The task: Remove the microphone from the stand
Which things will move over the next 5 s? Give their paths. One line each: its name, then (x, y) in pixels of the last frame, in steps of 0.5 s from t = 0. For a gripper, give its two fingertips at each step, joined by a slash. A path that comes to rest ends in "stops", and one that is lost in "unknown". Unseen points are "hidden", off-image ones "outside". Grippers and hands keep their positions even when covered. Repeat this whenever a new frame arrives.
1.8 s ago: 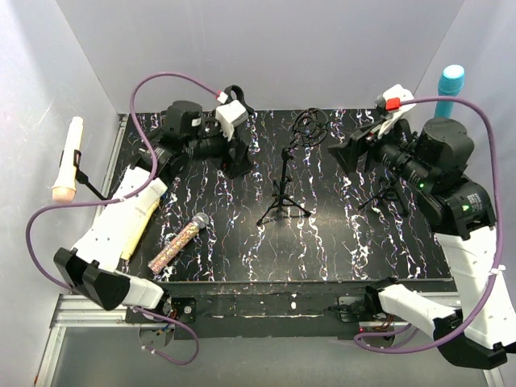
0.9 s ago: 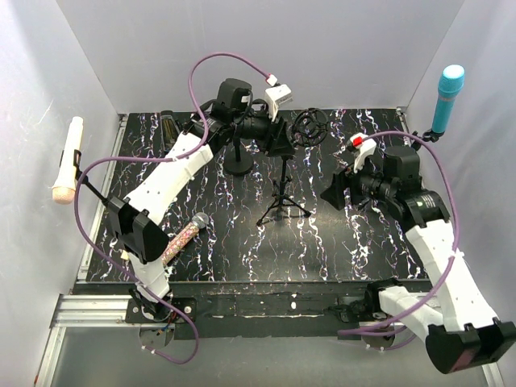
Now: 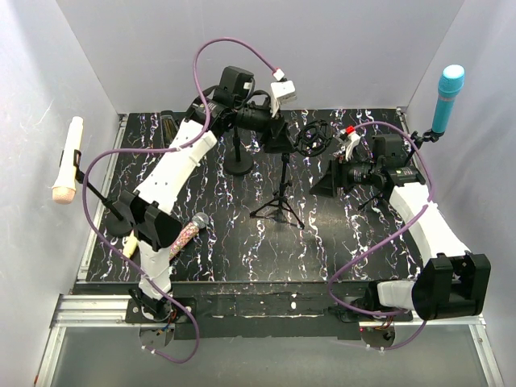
black tripod stand with shock mount: (289, 176) (290, 176) (285, 186) (284, 185) (283, 185) (282, 184) (283, 183) (280, 183) (278, 199) (282, 227) (277, 234)
robot's left gripper: (291, 136)/(295, 151) (300, 152)/(301, 161) (295, 162)/(295, 172) (293, 162)/(292, 172) (292, 164)/(292, 174) (290, 162)/(289, 172) (291, 160)/(291, 170) (288, 152)/(289, 162) (276, 157)/(277, 159) (273, 160)/(273, 162) (261, 188)/(260, 213)
robot's right gripper: (310, 190)/(320, 183) (305, 191)/(313, 191) (300, 188)/(305, 193) (289, 189)/(291, 195) (285, 190)/(286, 195) (283, 189)/(283, 192) (282, 189)/(282, 190) (280, 192)/(280, 192) (280, 207)/(280, 202) (290, 219)/(292, 196) (301, 244)/(305, 218)

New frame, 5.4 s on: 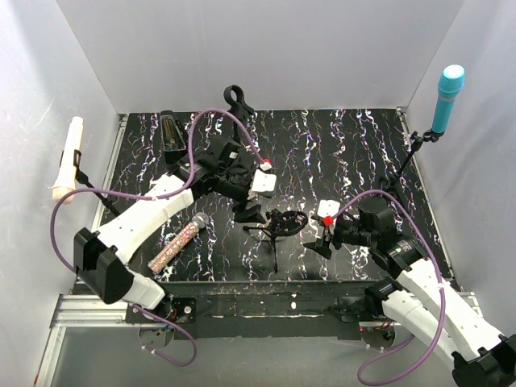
black tripod stand with shock mount: (277, 234) (277, 233) (289, 213) (302, 166) (305, 146) stops
robot's left gripper: (271, 199)/(266, 223) (281, 212)/(279, 221) (290, 193)/(291, 201) (304, 141)/(309, 148) (301, 122)/(313, 138) (277, 64)/(296, 98) (205, 105)/(224, 123) (216, 118)/(234, 135) (214, 111)/(235, 125) (207, 141)/(229, 156) (207, 160)/(228, 171)
robot's right gripper: (303, 243)/(310, 219) (305, 238)/(315, 216) (312, 229)/(327, 211) (316, 226)/(333, 209) (319, 225)/(336, 210) (315, 223)/(332, 208) (313, 205)/(322, 195) (306, 182)/(321, 166) (274, 127)/(290, 111) (229, 107)/(249, 93) (235, 105)/(239, 102)

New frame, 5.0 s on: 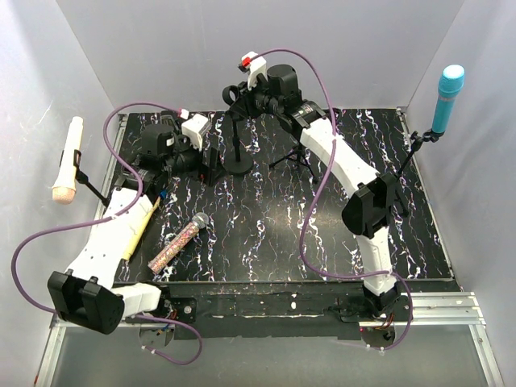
black round-base stand with clip: (238, 131) (254, 162) (267, 181) (268, 178) (262, 174) (260, 177) (262, 177) (264, 177) (264, 180) (265, 179) (267, 173)
robot's left gripper: (207, 160)/(228, 172) (229, 166)/(245, 180) (266, 190)/(270, 202) (273, 189)/(275, 194) (253, 179)/(257, 183) (252, 186)/(259, 200) (263, 187)/(266, 191) (256, 180)/(270, 192) (260, 187)/(264, 199) (269, 198)/(271, 202) (254, 174)/(270, 184)
robot's right gripper: (236, 105)/(239, 102) (264, 140)/(270, 135) (271, 155)/(278, 150) (278, 152)/(285, 148) (273, 138)/(281, 138) (275, 147)/(280, 143) (277, 141)/(283, 138) (287, 136)/(294, 138) (280, 146)/(285, 143) (281, 145)/(287, 142) (291, 137)/(300, 138)

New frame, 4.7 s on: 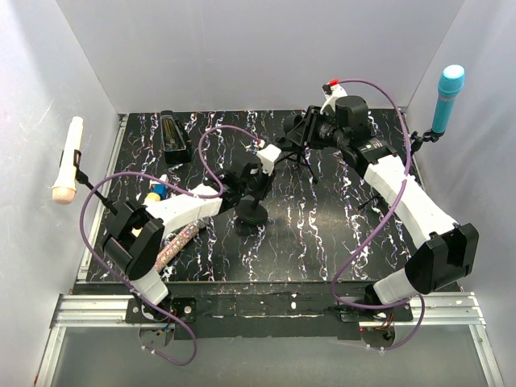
black round-base stand with clip: (267, 173) (267, 173) (265, 175) (266, 174) (269, 172) (263, 181) (263, 189) (263, 189) (263, 190) (260, 176) (257, 157)
robot's left gripper: (263, 182)/(269, 186) (250, 171)/(259, 178) (265, 183)/(266, 186) (271, 180)/(273, 182) (262, 167)/(271, 170) (232, 154)/(248, 174) (256, 124)/(267, 143) (261, 153)/(273, 165) (252, 176)/(265, 183) (243, 189)/(260, 196) (222, 183)/(246, 191)
robot's right gripper: (289, 136)/(297, 136) (292, 139)/(299, 138) (286, 141)/(292, 139) (287, 139)/(293, 138) (283, 134)/(292, 133) (272, 160)/(277, 152) (272, 170)/(275, 161) (270, 169)/(273, 160) (268, 174)/(271, 165) (266, 184)/(269, 176) (260, 173)/(264, 166)

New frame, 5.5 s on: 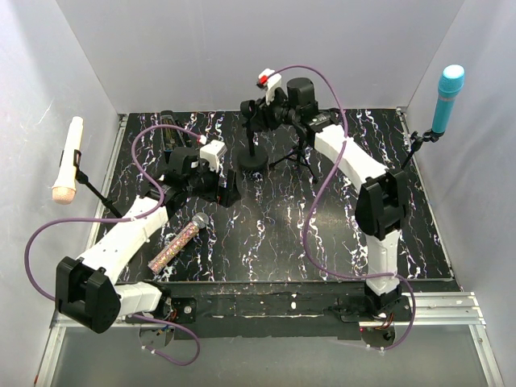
robot's left gripper: (217, 186)/(240, 196) (218, 186)/(241, 195) (229, 187)/(249, 196) (237, 183)/(256, 192) (248, 190)/(268, 202) (248, 183)/(268, 198) (249, 180)/(268, 196) stops
robot's right gripper: (252, 120)/(258, 114) (254, 118)/(270, 107) (280, 124)/(293, 108) (384, 186)/(407, 176) (434, 148)/(464, 148) (437, 128)/(468, 125) (449, 108)/(454, 107) (454, 99)/(454, 99) (437, 95)/(466, 91) (439, 91)/(455, 88) (442, 87)/(460, 85)

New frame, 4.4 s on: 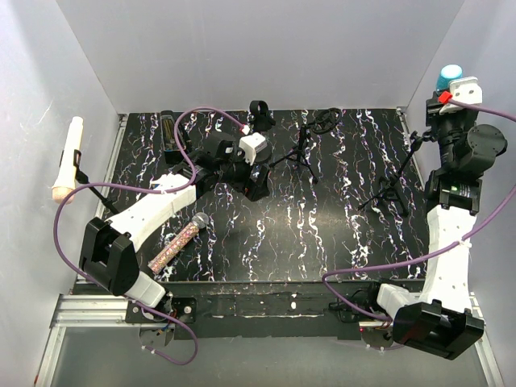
teal microphone: (445, 99) (448, 96) (445, 87) (403, 93) (374, 104) (371, 115) (371, 113) stops
tall black tripod stand: (399, 175) (399, 174) (386, 169) (357, 177) (345, 182) stops
robot's left gripper: (250, 177)/(269, 193) (250, 178)/(269, 194) (251, 179)/(270, 194) (276, 146)/(293, 166) (289, 129)/(304, 154) (306, 119)/(319, 146) (339, 117)/(349, 147) (342, 97)/(355, 129) (362, 86)/(375, 122) (381, 94)/(388, 118) (382, 96)/(389, 120)
robot's right gripper: (438, 91)/(458, 87) (439, 91)/(457, 88) (444, 76)/(463, 74) (393, 84)/(409, 79) (366, 96)/(382, 90) (361, 118)/(377, 110) (349, 135)/(376, 117) (363, 146)/(392, 128) (383, 141)/(412, 127) (366, 151)/(389, 137) (361, 142)/(383, 136)

